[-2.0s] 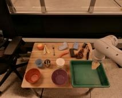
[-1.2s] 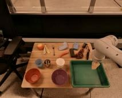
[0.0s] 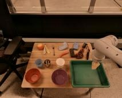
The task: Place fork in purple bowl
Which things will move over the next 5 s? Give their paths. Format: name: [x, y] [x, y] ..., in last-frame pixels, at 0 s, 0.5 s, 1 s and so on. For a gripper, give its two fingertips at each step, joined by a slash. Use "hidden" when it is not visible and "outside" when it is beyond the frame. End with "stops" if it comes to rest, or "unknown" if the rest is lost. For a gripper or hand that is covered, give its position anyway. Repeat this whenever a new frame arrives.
robot's right gripper: [94, 69]/[91, 57] [94, 69]/[91, 57] [84, 67]/[82, 56] [74, 59]/[75, 49] [74, 58]/[77, 49] [73, 50]/[77, 42] [70, 47]/[75, 39] [69, 47]/[74, 40] [63, 46]/[68, 39] [59, 47]/[65, 41] [57, 49]/[63, 43]

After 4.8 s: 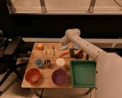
robot's right gripper: [57, 48]/[63, 43] [57, 49]/[63, 43] [56, 49]/[61, 44] [53, 49]/[58, 45] [52, 50]/[58, 46] [52, 50]/[57, 46] [50, 50]/[56, 46] [50, 51]/[56, 47] [52, 50]/[55, 48] [53, 50]/[55, 49] [52, 49]/[54, 48]

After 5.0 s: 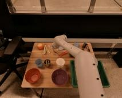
metal fork: [53, 50] [51, 47] [55, 49] [60, 51] [63, 52] [62, 55] [61, 61] [60, 66] [62, 72] [64, 76] [63, 79]
robot's right gripper: [52, 49]/[54, 48] [50, 46]/[52, 45] [51, 47]/[52, 46] [59, 50]/[60, 48] [62, 53]/[64, 51] [62, 53]/[64, 51] [61, 58]/[62, 56] [59, 66]/[60, 63] [59, 75]/[61, 68] [62, 79]/[65, 68] [64, 78]/[67, 67]

